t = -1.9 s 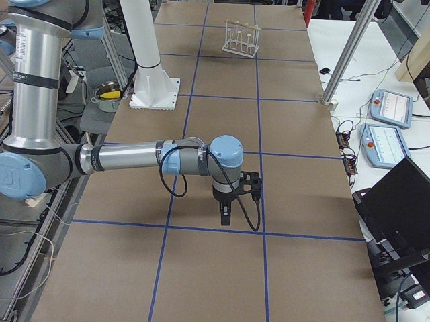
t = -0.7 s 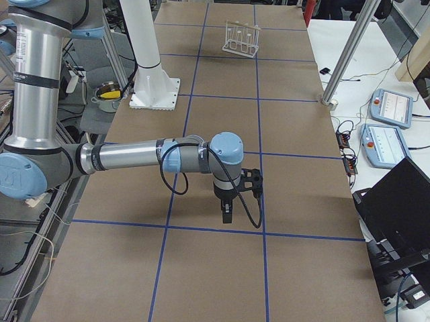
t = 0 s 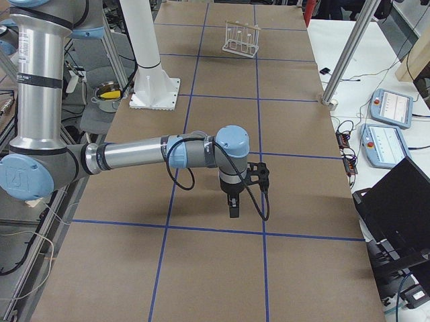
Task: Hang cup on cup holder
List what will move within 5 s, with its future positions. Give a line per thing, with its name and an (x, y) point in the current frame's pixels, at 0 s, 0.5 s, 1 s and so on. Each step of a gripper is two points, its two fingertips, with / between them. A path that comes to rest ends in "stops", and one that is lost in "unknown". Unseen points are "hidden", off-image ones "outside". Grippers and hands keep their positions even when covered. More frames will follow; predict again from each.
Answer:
light blue cup: hidden hidden (226, 178) (226, 178) (226, 178) (226, 178) (226, 178) (226, 178) (226, 178) (231, 161) (234, 140)
robot's right gripper: (231, 192)/(233, 216) (231, 194)/(233, 217) (233, 179)/(237, 201) (230, 171)/(234, 192) (231, 170)/(235, 190) (232, 171)/(236, 190) (227, 172)/(232, 191) (227, 173)/(231, 191) (228, 179)/(229, 183) (233, 169)/(233, 170) (242, 147)/(242, 148)

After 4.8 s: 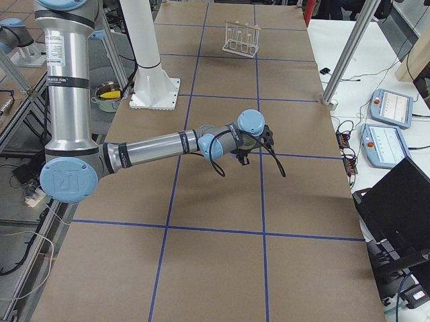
light blue cup: (234, 147) (234, 126) (234, 106) (232, 88) (225, 75) (219, 63) (217, 52) (216, 40) (214, 31) stops
robot's left gripper: outside outside (261, 11)/(261, 10) (250, 20)/(251, 13) (235, 33)/(236, 21) (223, 35)/(224, 20) (214, 38)/(216, 22) (214, 36)/(215, 19) (215, 32)/(217, 14) stops
robot's right gripper: (238, 156)/(239, 156) (247, 130)/(247, 131) (241, 111)/(241, 112) (232, 98)/(232, 100) (223, 87)/(224, 88) (220, 73)/(220, 74) (221, 56)/(221, 57) (218, 46)/(218, 47) (215, 42)/(215, 43) stops

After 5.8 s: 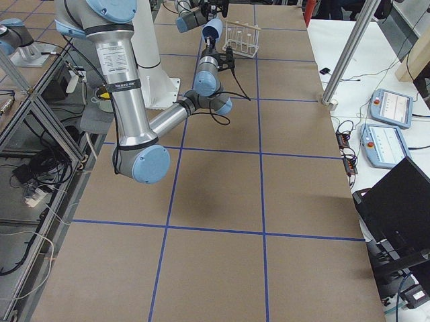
light blue cup: (212, 29) (212, 29) (211, 28) (214, 27) (222, 24) (233, 22) (248, 19) (262, 17) (266, 17) (262, 18) (257, 19)
robot's left gripper: (216, 33)/(218, 14) (216, 33)/(219, 13) (216, 33)/(219, 16) (216, 32)/(219, 17) (225, 27)/(228, 12) (239, 24)/(241, 11) (256, 25)/(257, 15) (270, 19)/(271, 16) (271, 6)/(271, 7) (264, 7)/(264, 11) (263, 12)/(263, 16)
robot's right gripper: (214, 41)/(214, 42) (213, 39)/(213, 40) (212, 39)/(213, 41) (209, 34)/(212, 48) (221, 40)/(224, 59) (247, 63)/(249, 83) (277, 102)/(282, 123) (279, 141)/(285, 162) (267, 174)/(272, 195) (255, 185)/(260, 207) (255, 188)/(260, 209)

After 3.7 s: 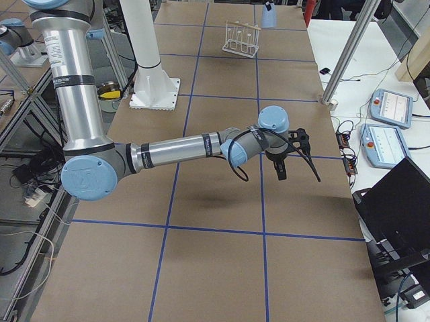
light blue cup: (269, 16) (264, 17) (260, 19) (255, 20) (253, 25) (251, 30) (249, 33) (248, 36) (247, 40) stops
robot's left gripper: (272, 13)/(273, 12) (268, 5)/(268, 8) (263, 9)/(262, 13) (262, 15)/(262, 19) (260, 20)/(259, 25) (258, 24)/(257, 29) (255, 28)/(255, 33) (254, 29)/(254, 35) (255, 25)/(254, 32) (256, 9)/(254, 16) outside/(253, 3)
robot's right gripper: (275, 157)/(281, 178) (260, 182)/(265, 203) (255, 187)/(260, 209) (256, 187)/(260, 208) (256, 186)/(261, 208) (256, 186)/(261, 207) (256, 185)/(261, 207) (256, 185)/(260, 207) (256, 186)/(260, 208) (255, 189)/(258, 211) (249, 196)/(251, 220)

